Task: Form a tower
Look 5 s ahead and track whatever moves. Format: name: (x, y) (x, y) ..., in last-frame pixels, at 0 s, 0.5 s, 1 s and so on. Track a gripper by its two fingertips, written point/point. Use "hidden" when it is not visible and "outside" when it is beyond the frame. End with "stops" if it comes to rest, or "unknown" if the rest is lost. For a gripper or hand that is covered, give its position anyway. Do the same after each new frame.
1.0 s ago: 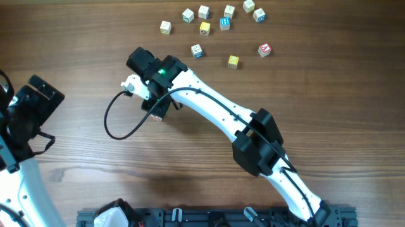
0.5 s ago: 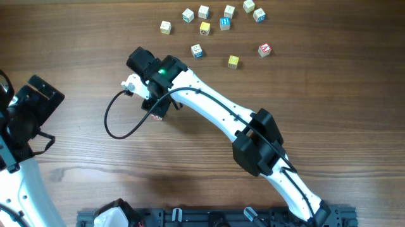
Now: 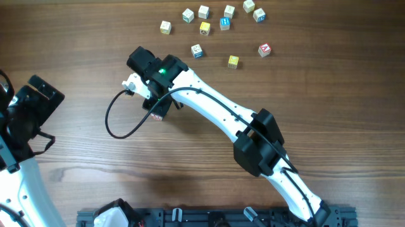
robot's left gripper: (21, 122)/(50, 90) (21, 122)/(50, 90) (21, 122)/(50, 90) (21, 122)/(50, 90) (21, 122)/(50, 90) (23, 125)/(53, 93) (39, 186)/(84, 165) (71, 209)/(118, 200) (84, 218)/(129, 212) stops
robot's right gripper: (155, 111)/(158, 102) (154, 112)/(158, 104) (153, 112)/(157, 103) (151, 113)/(158, 101) (151, 110)/(167, 85) (291, 40)/(336, 32) outside outside (375, 206)/outside (329, 116)/(319, 138) (330, 110)/(340, 126)

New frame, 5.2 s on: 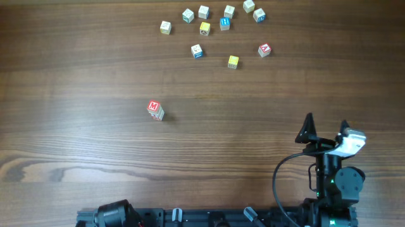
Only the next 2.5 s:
robot's left gripper: (84, 219)/(129, 212) (84, 219)/(129, 212) (91, 116)/(133, 121) (94, 122)/(129, 119) stops

